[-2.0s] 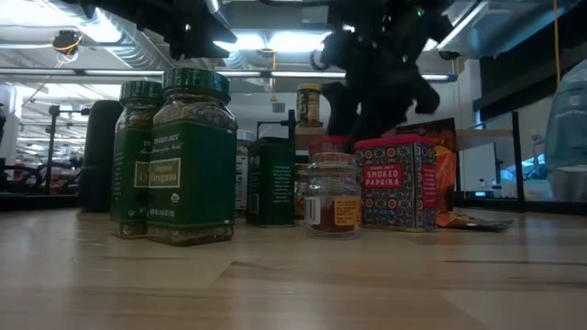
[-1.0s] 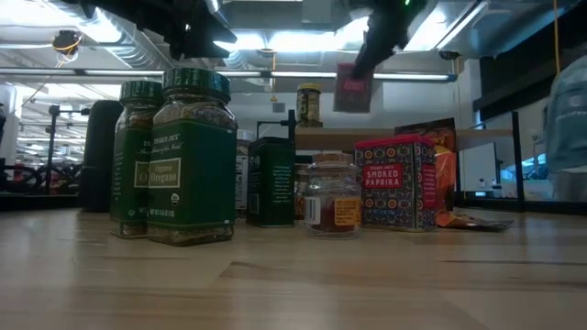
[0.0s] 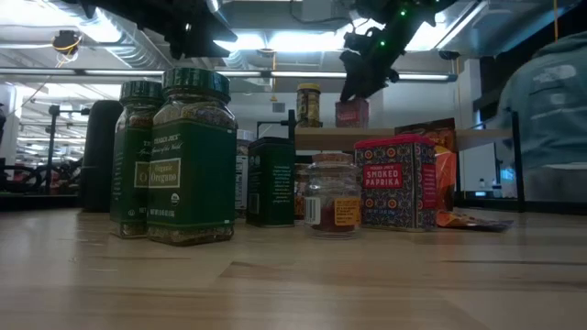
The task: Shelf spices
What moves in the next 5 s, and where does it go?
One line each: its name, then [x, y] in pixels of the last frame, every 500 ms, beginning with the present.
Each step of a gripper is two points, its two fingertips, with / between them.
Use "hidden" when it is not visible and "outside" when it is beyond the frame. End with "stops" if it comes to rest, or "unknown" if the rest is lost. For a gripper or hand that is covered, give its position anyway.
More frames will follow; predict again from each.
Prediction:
red-lidded smoked paprika tin: [352, 114] [352, 114] [352, 114] [346, 114] [340, 113] [337, 113] [333, 113] stops
robot's right gripper: [342, 102]/[354, 103] [367, 85]/[378, 85] [381, 128]/[393, 123] [364, 123]/[375, 123] [353, 125]/[362, 129] [363, 123]/[374, 121] [345, 119]/[356, 119] [350, 119]/[358, 120] [336, 115]/[346, 113] [331, 121]/[342, 117] [329, 119]/[340, 115]

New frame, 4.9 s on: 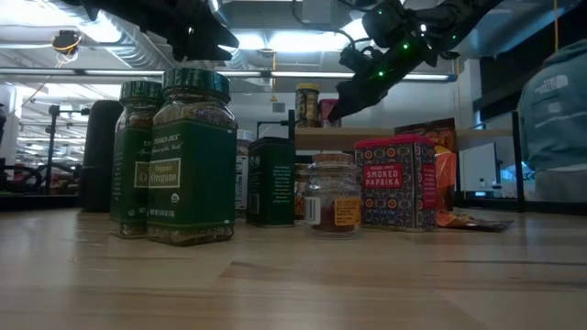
red-lidded smoked paprika tin: [395, 182] [395, 182] [395, 182] [395, 182] [395, 182] [395, 182] [394, 183] [388, 182] [375, 93] [360, 44] [372, 100]
robot's right gripper: [329, 119]/[340, 115] [338, 101]/[349, 97] [364, 57]/[359, 74] outside/[351, 24] [372, 54]/[378, 79] [387, 128]/[394, 131] [395, 171]/[404, 170] [393, 178]/[397, 175] [382, 94]/[389, 102] [357, 45]/[369, 48] [366, 98]/[380, 102]

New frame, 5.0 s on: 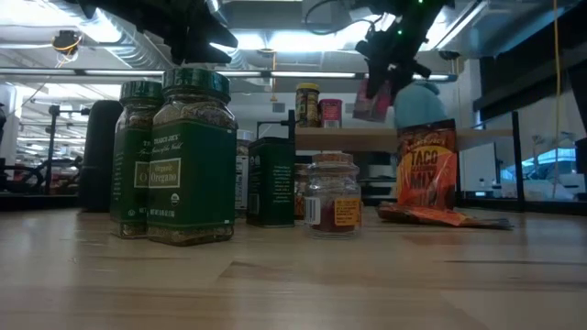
red-lidded smoked paprika tin: [372, 100] [360, 113] [359, 113] [359, 113] [357, 113] stops
robot's right gripper: [366, 98]/[380, 102] [352, 115]/[367, 119] [348, 91]/[366, 98] [381, 105]/[398, 102] [372, 121]/[389, 120] [364, 116]/[381, 117] [370, 114]/[384, 116] [354, 118]/[368, 118] [350, 116]/[364, 115] [350, 116]/[364, 113] [346, 112]/[360, 110]

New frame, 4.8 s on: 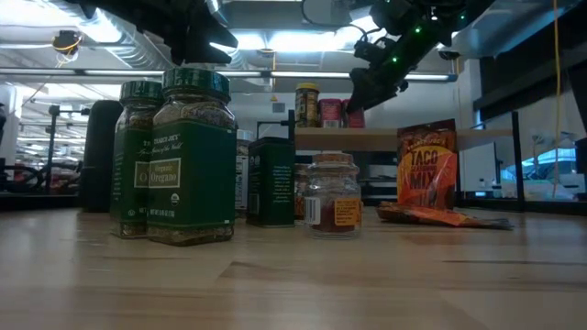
robot's right gripper: [346, 112]/[360, 110] [347, 113]/[361, 111] [348, 100]/[363, 100] [360, 86]/[374, 88] [380, 114]/[395, 111] [366, 130]/[382, 130] [363, 130]/[377, 130] [381, 85]/[393, 89] [374, 12]/[368, 36] [353, 70]/[337, 89] [335, 146]/[323, 147]

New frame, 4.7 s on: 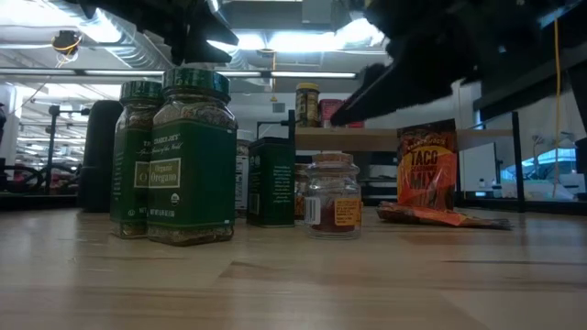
small cork-topped glass jar: hidden hidden hidden hidden [334, 166] [342, 120] [325, 97] [319, 101] [312, 111] stops
robot's right gripper: [347, 117]/[331, 125] [329, 155]/[319, 154] [326, 179]/[315, 176] [316, 182]/[309, 179] [320, 149]/[314, 150] [329, 102]/[327, 105] [312, 77]/[316, 77] [310, 89]/[314, 87] [303, 105]/[308, 104] [302, 102]/[308, 101] [306, 88]/[314, 87]

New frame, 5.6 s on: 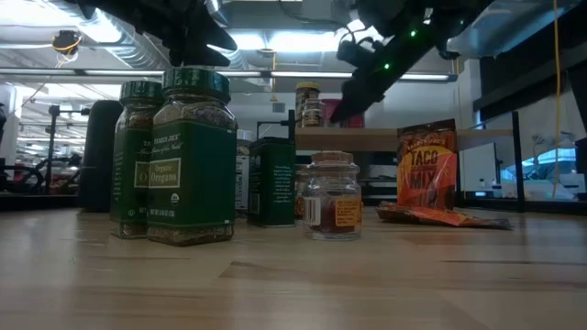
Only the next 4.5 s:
glass jar with orange label: [333, 197] [333, 197] [333, 197] [333, 197] [332, 197] [326, 197] [321, 197] [321, 197] [328, 197] [329, 196]
robot's right gripper: [331, 122]/[338, 117] [317, 129]/[325, 125] [319, 112]/[327, 110] [314, 83]/[306, 97] [351, 156]/[322, 167] [326, 165]/[301, 172] [318, 164]/[301, 167] [319, 166]/[303, 170] [327, 175]/[300, 177] [317, 196]/[297, 192]

